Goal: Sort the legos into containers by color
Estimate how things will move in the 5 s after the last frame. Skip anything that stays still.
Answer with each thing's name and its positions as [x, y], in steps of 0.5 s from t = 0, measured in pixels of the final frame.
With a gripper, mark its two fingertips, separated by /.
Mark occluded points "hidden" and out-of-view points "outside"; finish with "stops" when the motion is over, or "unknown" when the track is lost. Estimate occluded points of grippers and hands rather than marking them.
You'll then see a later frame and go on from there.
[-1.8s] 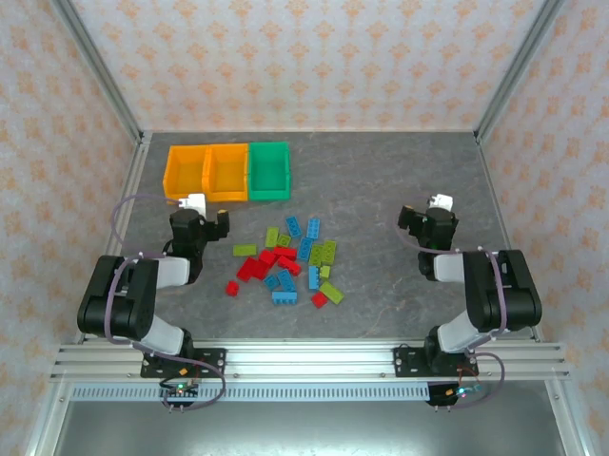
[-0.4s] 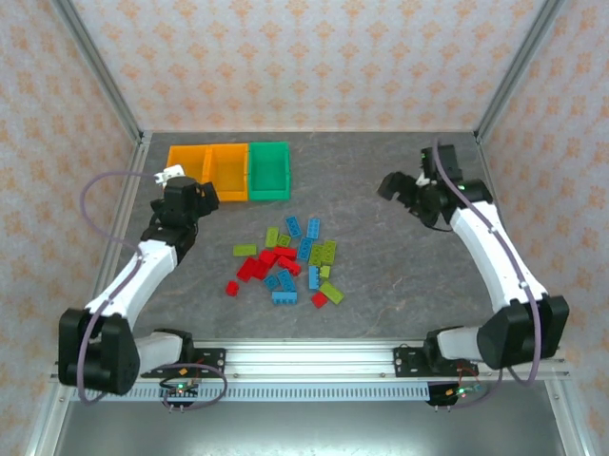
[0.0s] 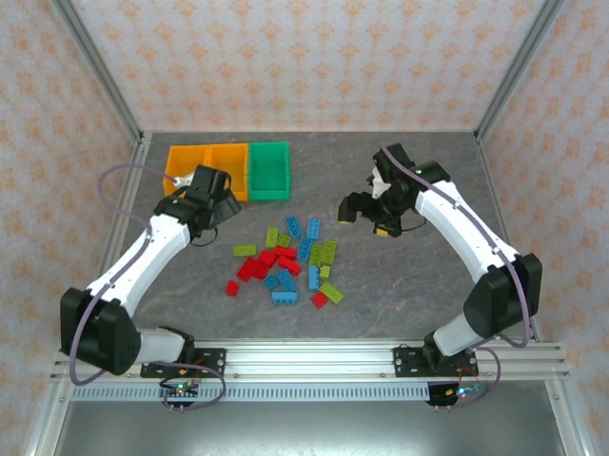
long green lego brick: [245, 250] [245, 250] [245, 250] [239, 250] hidden [188, 167] [189, 169] stops
long blue lego brick: [293, 226] [293, 226] [293, 226] [293, 226] [293, 226] [293, 226] [293, 226] [293, 226] [293, 226] [294, 226] [261, 189]
robot's left gripper: [200, 219]/[227, 204] [226, 257]/[256, 249] [231, 255]/[260, 249] [231, 253]/[251, 249] [189, 187]/[206, 175] [179, 166]/[198, 148] [187, 167]/[215, 148] [239, 229]/[268, 223] [280, 229]/[301, 222] [287, 226]/[302, 222] [278, 208]/[287, 205]
robot's right gripper: [343, 222]/[374, 231] [342, 226]/[373, 236] [344, 224]/[375, 235] [346, 224]/[377, 235] [345, 215]/[375, 229] [347, 212]/[377, 227] [346, 209]/[376, 225] [344, 216]/[374, 231] [353, 219]/[384, 235] stops

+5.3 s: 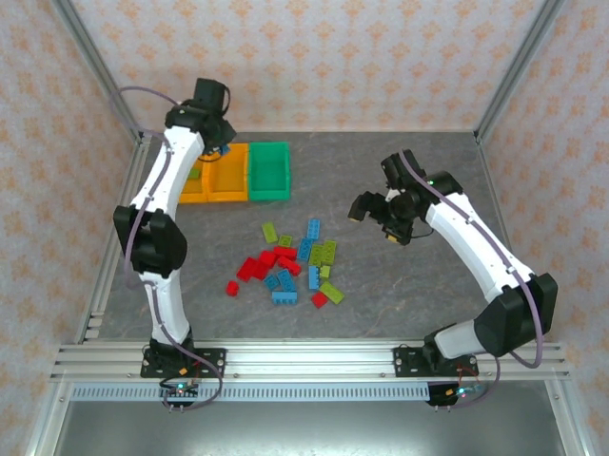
long blue lego brick: [222, 146] [223, 158] [225, 177] stops
long red lego brick: [288, 266] [288, 266] [288, 266] [288, 266] [288, 265] [284, 252] [278, 223] [272, 193] [268, 174] stops
robot's left gripper: [214, 145]/[222, 139] [215, 162]/[229, 154] [192, 139]/[210, 130] [182, 207]/[209, 205] [193, 241]/[226, 240] [195, 244]/[230, 241] [192, 245]/[227, 240] [187, 245]/[224, 237] [190, 254]/[226, 247] [215, 251]/[245, 241] [251, 234]/[275, 225]
robot's right gripper: [355, 219]/[386, 235] [357, 218]/[388, 234] [338, 214]/[369, 224] [297, 265]/[315, 257] [282, 266]/[302, 260] [284, 261]/[294, 259] [285, 239]/[290, 239] [270, 162]/[274, 162] [258, 163]/[272, 166] [278, 165]/[296, 170] [327, 210]/[349, 218]

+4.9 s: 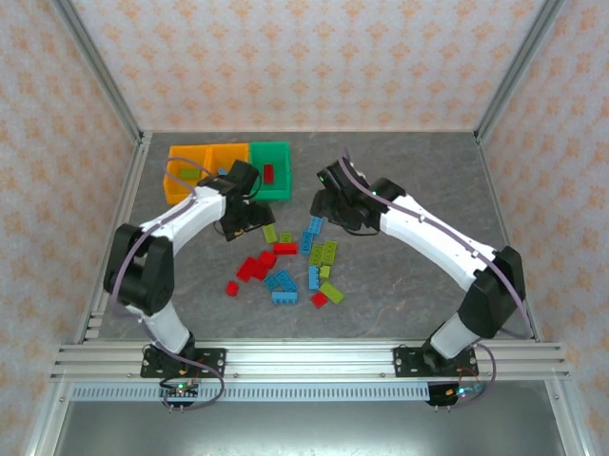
long green lego brick: [269, 233] [269, 233] [255, 229] hidden [188, 166] stops
long blue lego brick: [315, 224] [315, 224] [315, 224] [315, 224] [315, 224] hidden hidden hidden hidden [226, 169] hidden
robot's left gripper: [241, 234]/[267, 224] [259, 238]/[277, 233] [252, 231]/[261, 229] [176, 173]/[183, 167] [176, 167]/[189, 156] [193, 199]/[211, 192] [194, 242]/[216, 241] [168, 230]/[207, 222] [156, 232]/[197, 219] [161, 235]/[201, 223] [185, 246]/[221, 237]
robot's right gripper: [319, 207]/[341, 215] [335, 210]/[358, 220] [314, 219]/[337, 227] [294, 214]/[317, 222] [302, 216]/[327, 224] [315, 217]/[339, 227] [306, 223]/[321, 228] [297, 201]/[305, 204] [226, 173]/[234, 173] [223, 158]/[242, 155] [234, 167]/[259, 164]

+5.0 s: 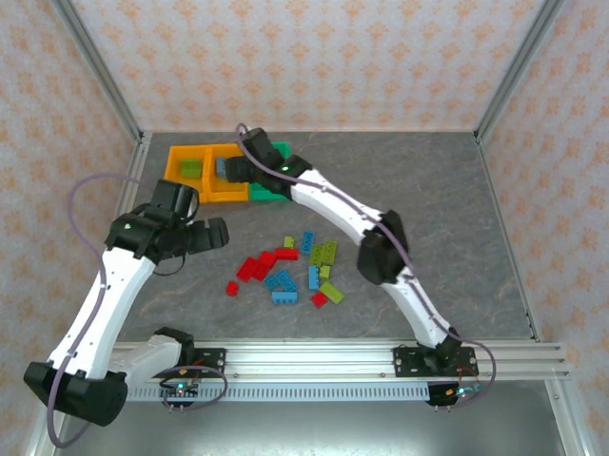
small red lego brick: [232, 288] [232, 288] [230, 289] [248, 220] [259, 193] [271, 179] [274, 175] [274, 175] hidden hidden hidden
robot's left gripper: [182, 244]/[220, 235] [208, 287]/[236, 284] [226, 287]/[237, 286] [239, 233]/[247, 232] [270, 157]/[277, 156] [264, 151]/[279, 149] [231, 174]/[250, 173] [218, 221]/[240, 224] [220, 224]/[244, 228] [185, 216]/[222, 210] [183, 225]/[222, 220]
robot's right gripper: [231, 167]/[256, 163] [299, 209]/[325, 210] [306, 212]/[333, 215] [287, 226]/[313, 229] [292, 215]/[318, 222] [329, 218]/[354, 228] [293, 229]/[317, 233] [302, 240]/[320, 242] [305, 236]/[314, 237] [261, 166]/[270, 168] [233, 163]/[241, 163]

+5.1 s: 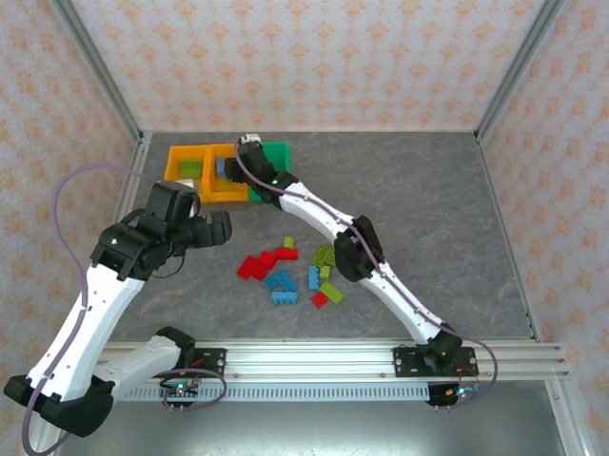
long red lego brick: [247, 267] [247, 267] [247, 267] hidden hidden [230, 249] [234, 234] [244, 202] [260, 171] [261, 165] [261, 163]
robot's left gripper: [183, 227]/[222, 222] [196, 244]/[232, 243] [226, 264]/[250, 265] [232, 275]/[249, 276] [215, 251]/[243, 249] [222, 249]/[237, 248] [225, 249]/[239, 248] [238, 199]/[248, 197] [256, 155]/[269, 150] [258, 175]/[276, 173] [275, 234]/[292, 238]
robot's right gripper: [228, 163]/[241, 162] [230, 156]/[251, 157] [304, 215]/[327, 220] [308, 217]/[331, 223] [299, 212]/[323, 218] [291, 215]/[313, 220] [274, 229]/[296, 233] [281, 224]/[304, 230] [296, 214]/[319, 222] [313, 214]/[338, 223] [339, 224]/[361, 238]

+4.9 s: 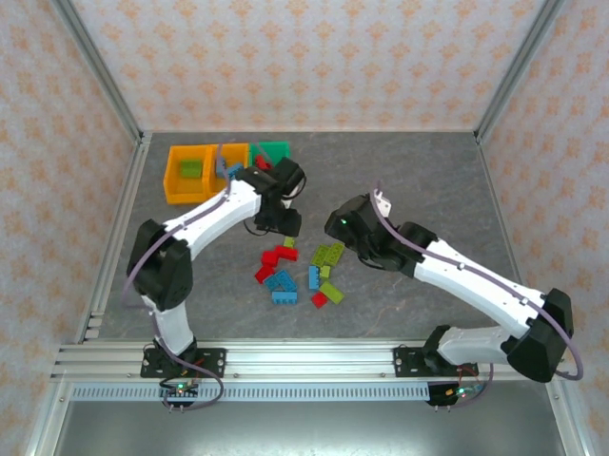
small green lego brick: [289, 242] hidden hidden hidden [187, 172] [187, 186] hidden hidden hidden hidden [187, 186]
robot's left gripper: [274, 228]/[291, 232] [280, 243]/[293, 246] [278, 225]/[285, 226] [190, 165]/[198, 161] [173, 165]/[184, 155] [197, 180]/[213, 174] [197, 237]/[220, 237] [201, 235]/[227, 234] [199, 234]/[227, 233] [174, 232]/[210, 216] [170, 240]/[206, 222]
robot's right gripper: [335, 222]/[358, 234] [342, 227]/[364, 241] [325, 229]/[348, 240] [291, 224]/[313, 234] [296, 220]/[318, 230] [282, 237]/[306, 242] [277, 275]/[299, 271] [277, 293]/[295, 287] [291, 286]/[301, 282] [248, 214]/[257, 213] [233, 183]/[241, 182]

